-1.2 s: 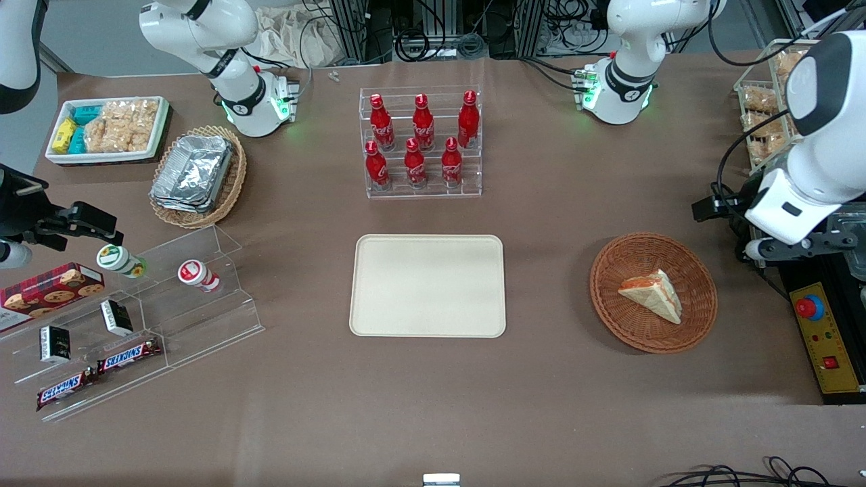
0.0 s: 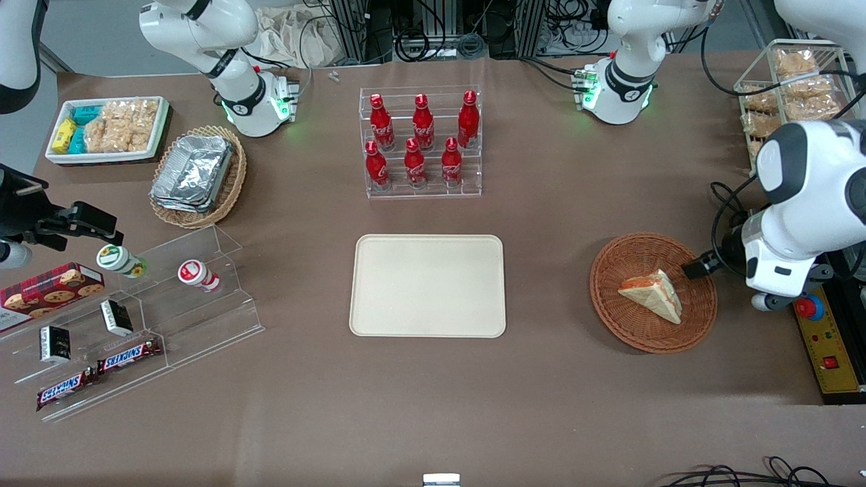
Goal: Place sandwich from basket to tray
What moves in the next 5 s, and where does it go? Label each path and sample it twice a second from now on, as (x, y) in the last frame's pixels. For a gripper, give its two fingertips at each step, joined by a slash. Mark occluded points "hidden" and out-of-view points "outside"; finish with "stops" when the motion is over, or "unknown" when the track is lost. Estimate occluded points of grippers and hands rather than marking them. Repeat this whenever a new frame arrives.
triangular sandwich: (654, 294) (654, 294) (654, 294) (654, 294) (654, 294) (654, 294) (656, 295) (646, 287) (610, 262) (555, 254) (502, 266)
gripper: (691, 275)/(728, 254) (679, 300)/(703, 271) (673, 301)/(696, 273) (664, 302)/(687, 274) (655, 298)/(677, 271) (648, 297)/(665, 275) (652, 295)/(657, 288) (662, 288)/(667, 282) (641, 263)/(649, 257) (547, 243)/(554, 240) (495, 245)/(502, 243)

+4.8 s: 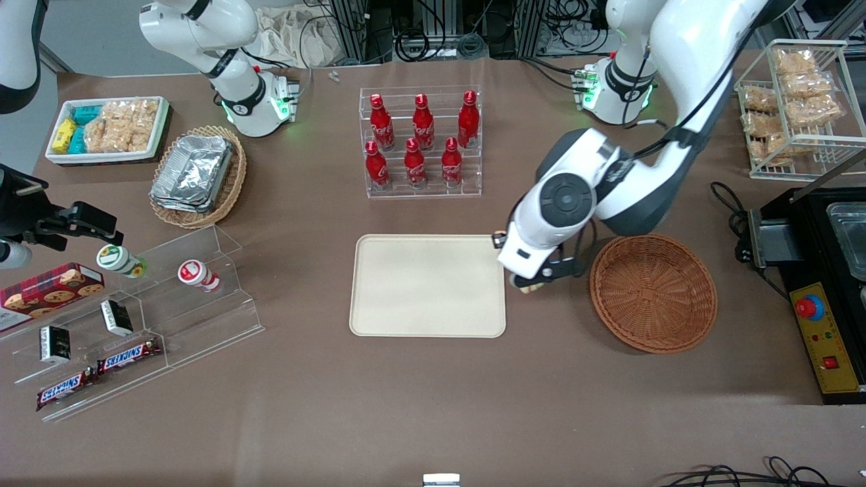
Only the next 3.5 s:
triangular sandwich: (517, 258) (487, 273) (485, 282) stops
gripper: (516, 245)/(523, 243) (483, 252)/(489, 250) (478, 271)/(488, 269) (473, 273)/(496, 269) (487, 275)/(523, 265) (531, 264)/(573, 250) (565, 261)/(608, 249) (642, 237)/(690, 232)

